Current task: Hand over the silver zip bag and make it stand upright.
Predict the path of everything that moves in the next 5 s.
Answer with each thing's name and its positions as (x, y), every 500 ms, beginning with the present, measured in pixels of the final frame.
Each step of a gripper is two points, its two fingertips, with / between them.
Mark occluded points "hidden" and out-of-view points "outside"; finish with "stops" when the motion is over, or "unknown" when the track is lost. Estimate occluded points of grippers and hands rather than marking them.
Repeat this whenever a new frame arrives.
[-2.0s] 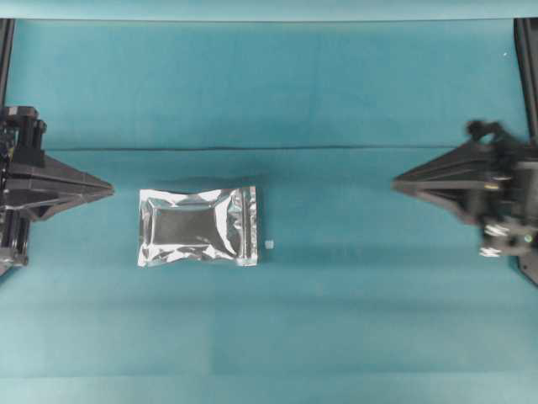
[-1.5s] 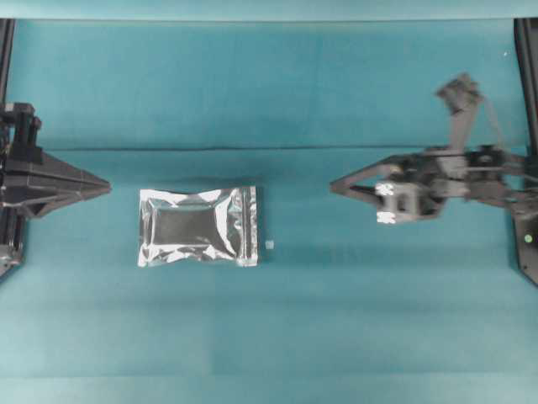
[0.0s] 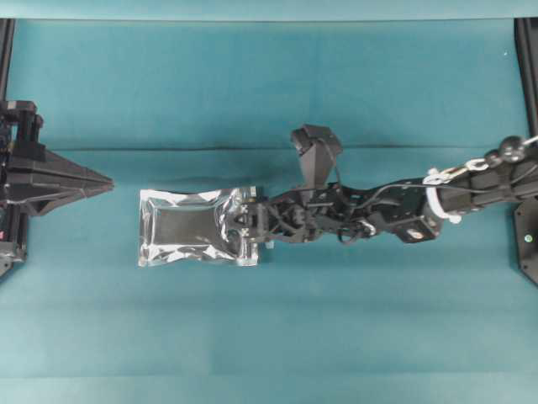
silver zip bag: (198, 227) (198, 227) (208, 229) (235, 228) (261, 224) (268, 222) stops
left gripper: (113, 182)/(113, 185) (113, 182)/(113, 185) (113, 181)/(113, 185) (113, 180)/(113, 183) (114, 178)/(114, 182) (118, 180)/(118, 183) (122, 184)/(122, 188) (126, 188)/(126, 192) (155, 187)/(154, 211) (202, 189)/(202, 240) (243, 191)/(246, 243)
right gripper: (233, 218)/(235, 226) (226, 220)/(227, 225) (232, 216)/(233, 219) (246, 213)/(247, 216) (263, 210)/(263, 213) (269, 210)/(269, 213) (270, 213)/(270, 217) (271, 217)/(271, 220) stops

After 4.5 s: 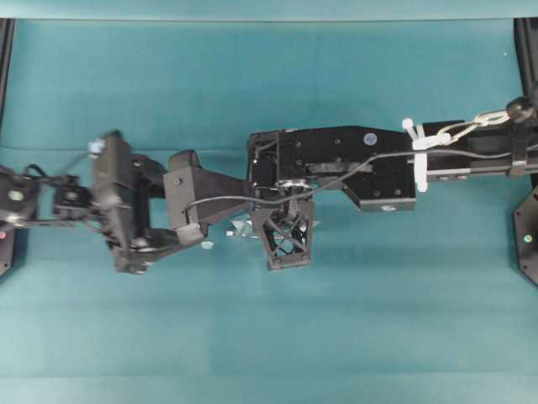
left gripper: (203, 189)/(203, 240) (244, 191)/(246, 243) (261, 199)/(264, 245) (262, 215)/(265, 238) (262, 222)/(265, 235) stops
right gripper: (272, 220)/(272, 223) (272, 220)/(272, 223) (272, 220)/(272, 223) (272, 219)/(272, 222) (270, 213)/(270, 226) (267, 204)/(267, 232) (264, 195)/(264, 238) (277, 188)/(277, 238) (300, 182)/(298, 234) (324, 175)/(320, 230) (334, 174)/(330, 228)

